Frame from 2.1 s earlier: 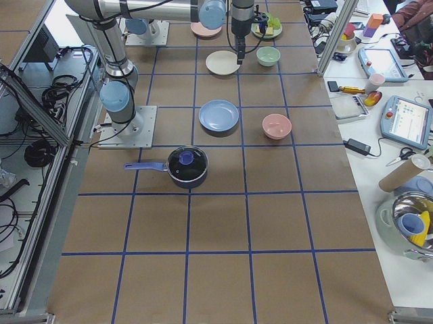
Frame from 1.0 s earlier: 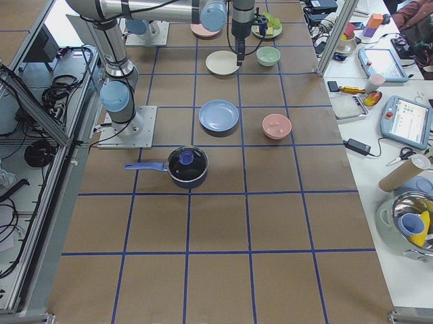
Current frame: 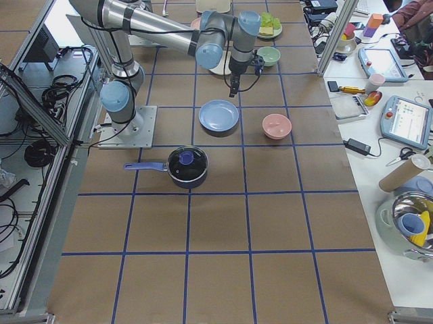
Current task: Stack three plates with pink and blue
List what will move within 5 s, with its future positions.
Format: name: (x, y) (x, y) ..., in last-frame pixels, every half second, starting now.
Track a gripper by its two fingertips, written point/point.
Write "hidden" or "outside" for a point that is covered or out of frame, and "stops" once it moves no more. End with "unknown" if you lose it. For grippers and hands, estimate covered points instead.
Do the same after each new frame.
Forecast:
right gripper: (232, 97)/(233, 92) (228, 110)/(229, 106) (225, 121)/(226, 117) (222, 126)/(223, 122) (220, 130)/(221, 125) (219, 133)/(220, 127) (218, 133)/(219, 128) (217, 134)/(218, 129) (216, 133)/(217, 129) stops

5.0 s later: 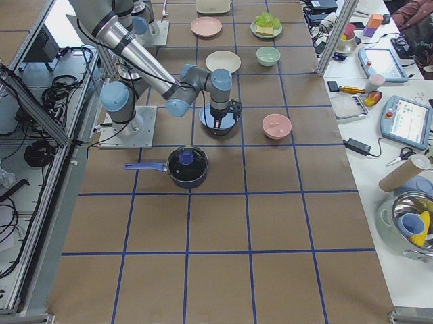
blue plate: (219, 115) (219, 115) (220, 114) (220, 113) (220, 113) (220, 112) (222, 107) (223, 104) stops
pink plate: (206, 26) (206, 26) (206, 26) (206, 26) (206, 27) (206, 27) (207, 27) (212, 27) (219, 28) (219, 38) (220, 50)
right gripper: (216, 130)/(217, 128) (217, 128)/(218, 126) (218, 126)/(219, 124) (219, 126)/(219, 124) (219, 125)/(219, 123) (219, 124)/(219, 122) (221, 121)/(221, 118) (222, 119)/(223, 116) stops
left gripper: outside outside (210, 15)/(212, 11) (207, 24)/(208, 20) (203, 32)/(204, 29) (202, 36)/(203, 33) (203, 37)/(204, 34) (209, 36)/(209, 34) (216, 36)/(216, 33) (214, 46)/(214, 43) (213, 56)/(213, 53)

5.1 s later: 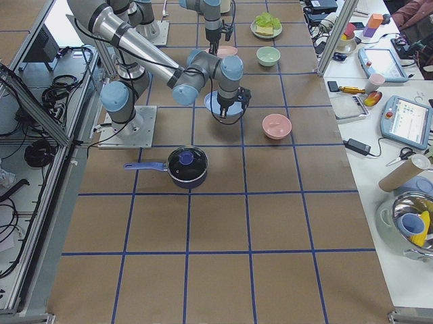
blue plate: (224, 103) (224, 100) (225, 98) (225, 86) (224, 76) (224, 66) (223, 60) stops
pink plate: (221, 53) hidden hidden (223, 62) stops
right gripper: (223, 117)/(223, 115) (223, 115)/(224, 112) (223, 113)/(224, 110) (221, 98)/(222, 97) (219, 87)/(220, 85) (216, 75)/(218, 73) (215, 68)/(217, 66) (215, 68)/(219, 65) (220, 70)/(223, 67) (225, 71)/(227, 68) (238, 72)/(240, 68)
left gripper: (212, 59)/(213, 56) (217, 54)/(217, 51) (221, 49)/(221, 45) (225, 24)/(225, 21) outside outside outside outside outside outside outside

